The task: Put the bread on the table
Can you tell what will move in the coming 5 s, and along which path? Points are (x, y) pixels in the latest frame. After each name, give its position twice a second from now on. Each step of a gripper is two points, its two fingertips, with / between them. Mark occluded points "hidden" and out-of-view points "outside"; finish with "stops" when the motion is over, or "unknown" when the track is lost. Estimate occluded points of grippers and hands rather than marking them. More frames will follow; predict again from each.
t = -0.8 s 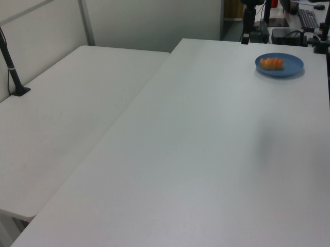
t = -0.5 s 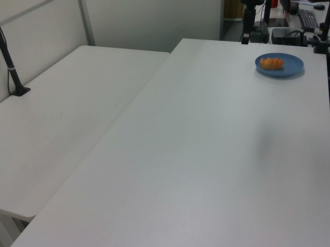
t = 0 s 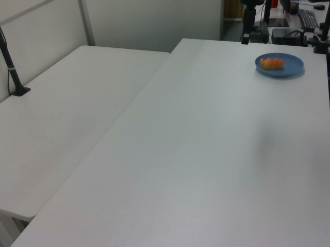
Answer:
bread roll: (272, 64) (272, 64) (272, 64) (272, 64) (272, 64) (272, 64) (272, 64) (272, 64) (272, 64) (271, 61) (265, 48)
gripper: (246, 35)/(244, 44) (250, 38)/(250, 47) (258, 37)/(267, 44) (268, 28)/(277, 35) (273, 20)/(279, 29) (273, 31)/(275, 41) (271, 44)/(272, 55) (273, 52)/(273, 63) (273, 62)/(274, 69) (272, 62)/(273, 66) (269, 49)/(269, 52)

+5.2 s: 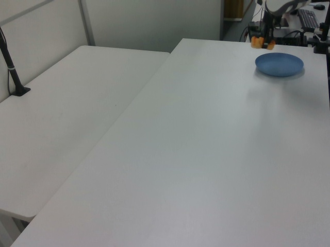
bread roll: (263, 43) (232, 41) (208, 62) (190, 85) (186, 102) (185, 103) stops
gripper: (263, 44)/(263, 47) (232, 43)/(231, 46) (207, 64)/(206, 67) (191, 86)/(189, 90) (188, 102)/(186, 107) (186, 103)/(185, 109) (187, 96)/(184, 108) (200, 69)/(196, 80) (237, 34)/(229, 42) (266, 18)/(258, 25) (268, 28)/(260, 34)

